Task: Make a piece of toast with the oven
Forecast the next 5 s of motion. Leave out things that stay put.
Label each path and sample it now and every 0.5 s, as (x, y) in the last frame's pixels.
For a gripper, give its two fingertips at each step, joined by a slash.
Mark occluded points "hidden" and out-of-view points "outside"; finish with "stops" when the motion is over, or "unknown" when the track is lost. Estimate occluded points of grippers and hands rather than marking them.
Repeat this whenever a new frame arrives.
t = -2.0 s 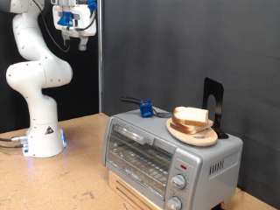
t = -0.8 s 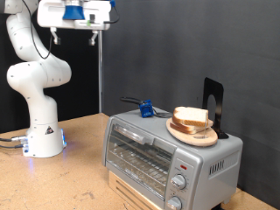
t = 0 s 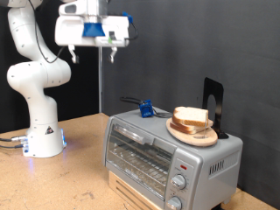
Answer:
glass oven door with handle: (137, 158) (137, 158) (137, 158) (137, 158) (137, 158) (137, 158) (137, 158) (137, 158) (133, 162) (131, 164) (129, 166)
gripper: (78, 63)/(107, 63) (85, 64)/(111, 62) (96, 68)/(118, 61) (96, 74)/(118, 66) (99, 99)/(122, 90) (101, 108)/(123, 100) (102, 114)/(124, 104) (102, 132)/(125, 123) (89, 145)/(114, 137) (81, 154)/(107, 146) (77, 156)/(103, 147)

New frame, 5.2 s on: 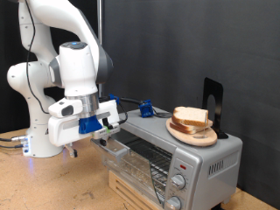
glass oven door with handle: (128, 167) (119, 179) (110, 190) (105, 197) stops
gripper: (76, 155)/(102, 146) (71, 156)/(98, 147) (68, 162)/(98, 154) (60, 173)/(90, 166) (45, 179)/(75, 172) (73, 154)/(95, 136) (68, 125)/(90, 106) (86, 112)/(105, 92) (101, 93)/(113, 79) (122, 74)/(125, 61) (128, 60)/(130, 54)

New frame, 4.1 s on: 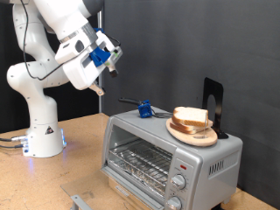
spatula with blue grip block: (147, 109) (147, 109) (147, 109) (147, 109) (147, 109) (147, 109) (147, 109) (147, 109) (147, 108) (148, 104) (149, 96)
gripper: (103, 93)/(114, 78) (124, 69)/(126, 59) (128, 60)/(130, 54) (128, 64)/(131, 58) (132, 81)/(135, 76) (137, 98)/(139, 92) (141, 107)/(143, 99) (142, 112)/(144, 104) (144, 113)/(146, 106) (145, 112)/(146, 107) (146, 97)/(147, 93)

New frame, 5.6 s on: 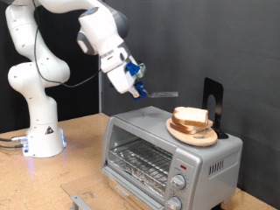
spatula with blue grip block: (142, 91) (121, 94) (110, 98) (117, 97) (128, 96) (136, 96) (141, 96) (142, 95) (144, 96) (149, 99) (154, 101)
gripper: (138, 95)/(140, 91) (116, 99)/(120, 94) (104, 103)/(109, 98) (113, 100)/(116, 97) (124, 101)/(126, 97) (132, 100)/(135, 96) (136, 101)/(139, 96) (137, 99)/(140, 94) (138, 100)/(141, 95) (142, 106)/(146, 100) (148, 107)/(152, 102)

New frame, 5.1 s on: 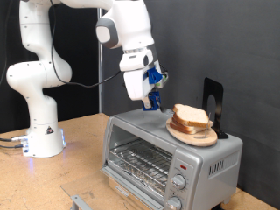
spatula with blue grip block: (155, 101) (159, 102) (163, 102) (166, 104) (170, 106) (169, 105) (169, 104) (165, 98) (154, 93) (140, 93) (127, 92)
slice of white bread: (192, 116) (193, 116) (195, 116) (197, 117) (199, 117) (197, 114) (196, 110) (192, 101) (179, 97) (166, 96) (152, 96)
gripper: (149, 106)/(153, 102) (154, 107)/(157, 102) (157, 107)/(161, 102) (161, 109)/(164, 104) (165, 111)/(168, 106) (167, 112)/(170, 107) (163, 109)/(166, 104) (160, 104)/(163, 99) (148, 99)/(151, 94) (138, 97)/(141, 92) (122, 98)/(127, 93)

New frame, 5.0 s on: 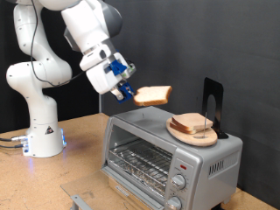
spatula with blue grip block: (127, 92) (109, 89) (99, 91) (94, 109) (89, 132) (86, 148) (89, 153) (94, 153) (100, 153) (112, 152) (119, 151)
slice of white bread: (152, 96) (132, 92) (122, 94) (118, 111) (114, 136) (112, 152) (115, 159) (121, 159) (127, 160) (139, 160) (146, 159)
gripper: (122, 98)/(127, 93) (101, 94)/(106, 89) (95, 95)/(100, 91) (87, 115)/(92, 111) (83, 139)/(88, 133) (81, 155)/(85, 148) (81, 160)/(85, 153) (86, 158)/(87, 153) (96, 157)/(96, 152) (113, 156)/(112, 152) (115, 155)/(114, 151)

